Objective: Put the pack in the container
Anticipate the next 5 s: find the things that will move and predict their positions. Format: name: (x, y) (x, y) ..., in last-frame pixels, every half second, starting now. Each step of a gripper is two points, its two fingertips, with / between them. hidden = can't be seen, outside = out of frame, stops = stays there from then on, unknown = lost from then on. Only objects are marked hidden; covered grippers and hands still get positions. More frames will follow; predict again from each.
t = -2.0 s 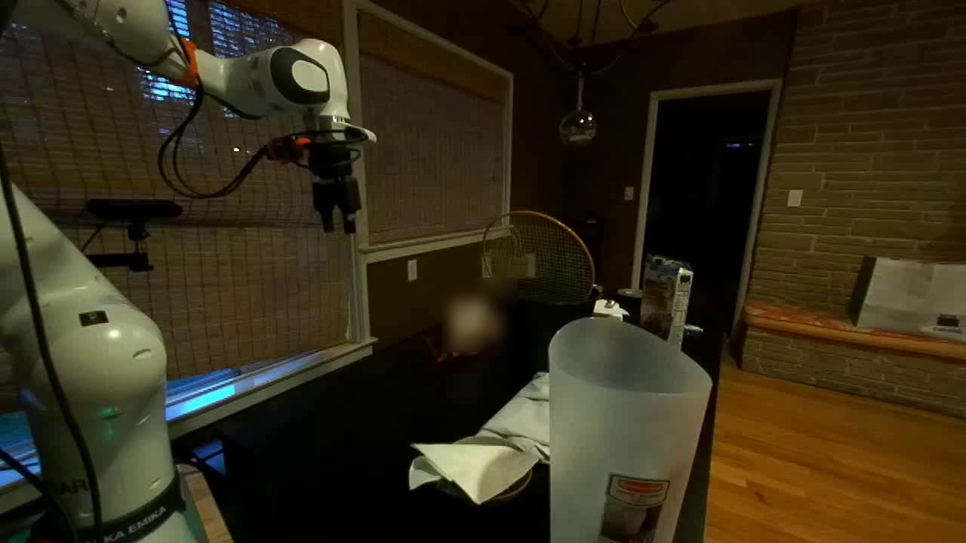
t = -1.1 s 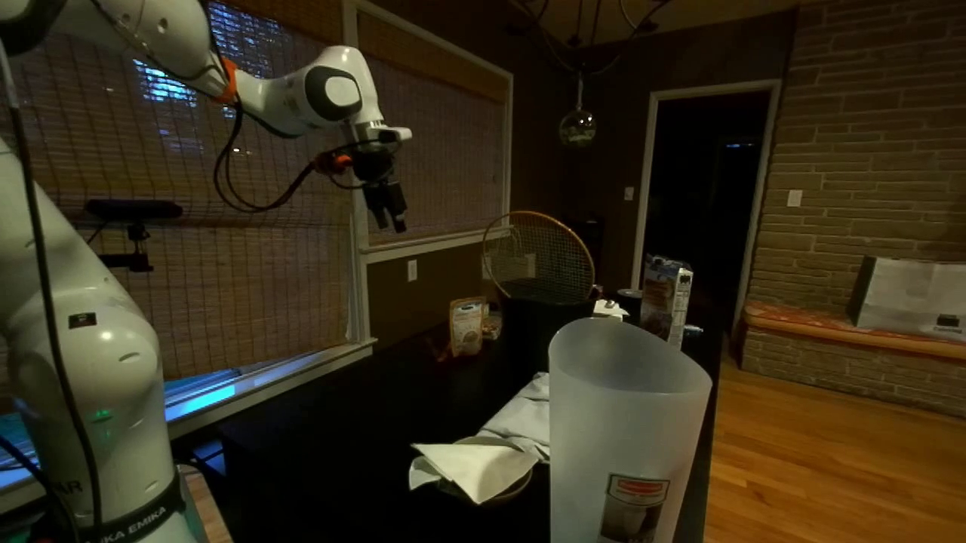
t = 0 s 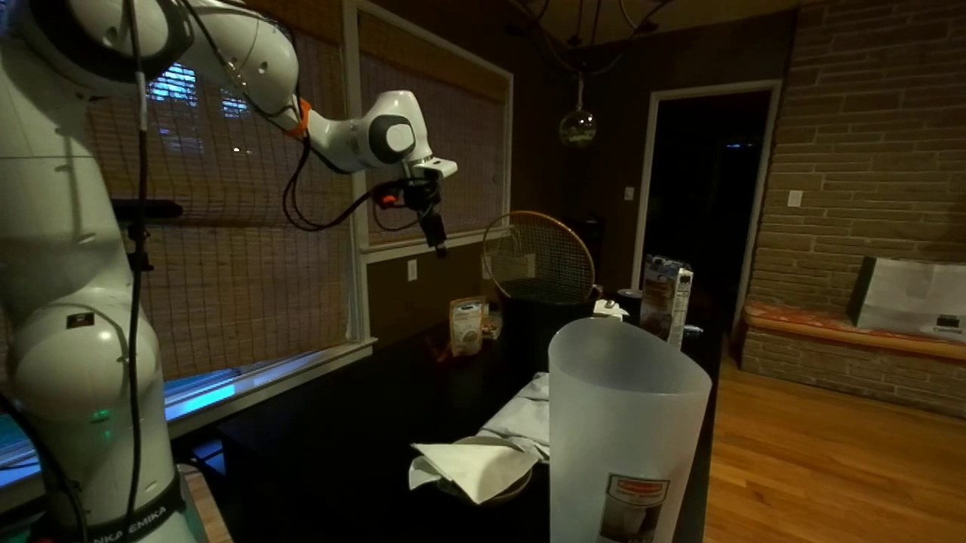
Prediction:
gripper: (445, 256)/(436, 246) (440, 277)/(435, 266) (443, 282)/(438, 269) (467, 296)/(455, 287) (480, 297)/(464, 290) (477, 304)/(467, 297) (472, 293)/(471, 292) (471, 290)/(471, 290) (462, 275)/(462, 275) (473, 292)/(467, 285) (479, 307)/(469, 296)

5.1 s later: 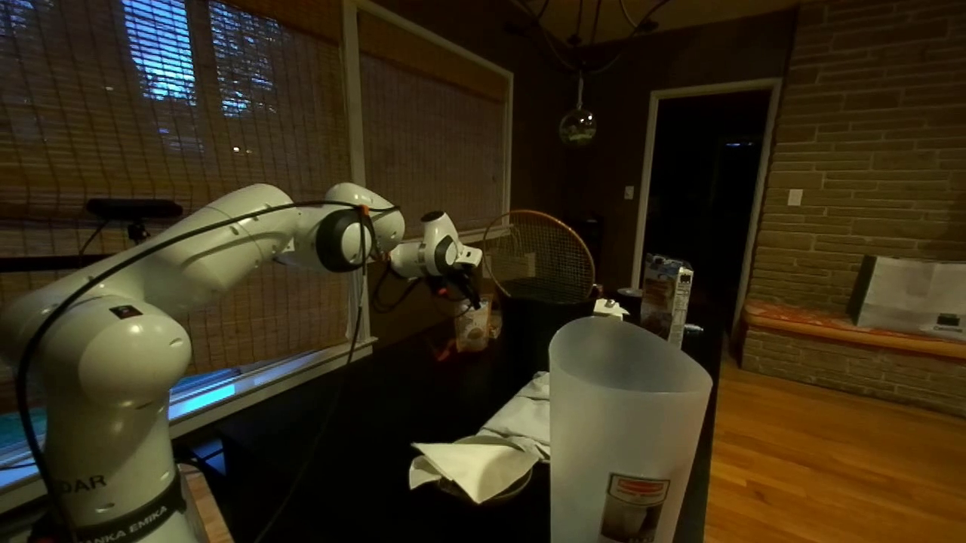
orange and white snack pouch: (472, 324) (472, 326) (469, 326) (448, 293) (429, 266) (431, 271) (443, 256) (459, 207) (458, 159) (458, 130) (459, 106)
gripper: (478, 307)/(470, 297) (475, 304)/(472, 301) (471, 302)/(471, 302) (447, 272)/(446, 272) (428, 239)/(428, 238) (433, 246)/(433, 246) (440, 236)/(440, 235) (454, 179)/(454, 178) (453, 118)/(453, 117) (471, 99)/(472, 98) (458, 66)/(459, 65)

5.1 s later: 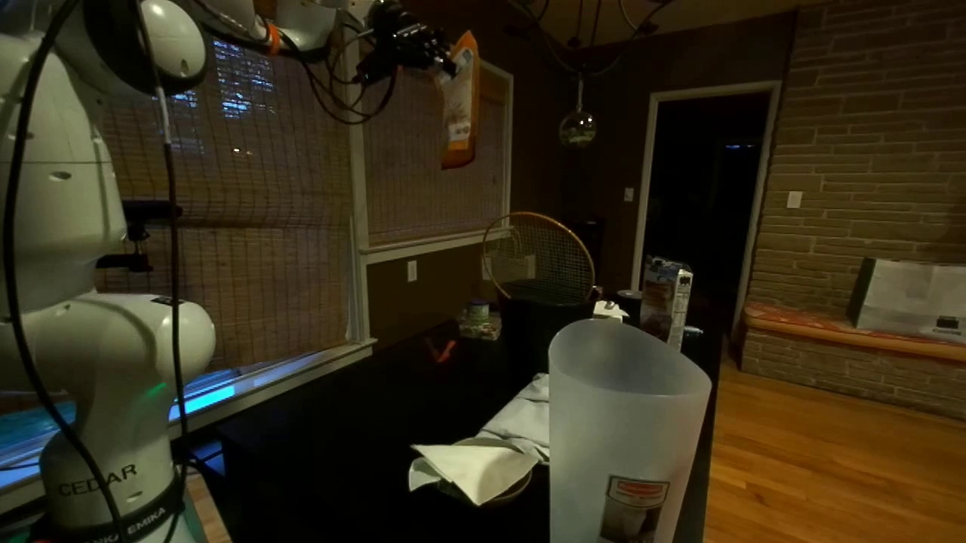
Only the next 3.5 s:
orange and white snack pouch: (459, 103) (492, 132) (526, 176) (555, 242) (578, 265) (613, 277) (625, 277) (627, 246)
gripper: (458, 65)/(459, 65) (474, 88)/(475, 88) (531, 131)/(532, 131) (561, 201)/(562, 201) (577, 206)/(578, 205) (619, 212)/(620, 211) (605, 233)/(636, 221) (574, 199)/(633, 175)

